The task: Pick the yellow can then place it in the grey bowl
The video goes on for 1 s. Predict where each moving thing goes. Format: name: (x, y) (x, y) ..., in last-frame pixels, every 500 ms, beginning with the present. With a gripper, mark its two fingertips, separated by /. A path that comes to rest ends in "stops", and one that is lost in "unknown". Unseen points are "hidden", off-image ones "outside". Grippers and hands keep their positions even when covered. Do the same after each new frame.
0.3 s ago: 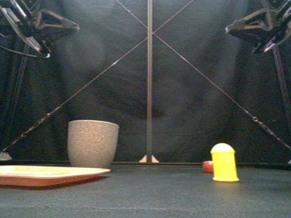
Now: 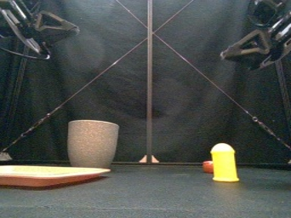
robot's right gripper: (225, 48)/(224, 49) (212, 68)/(208, 76) (215, 71)/(205, 92)

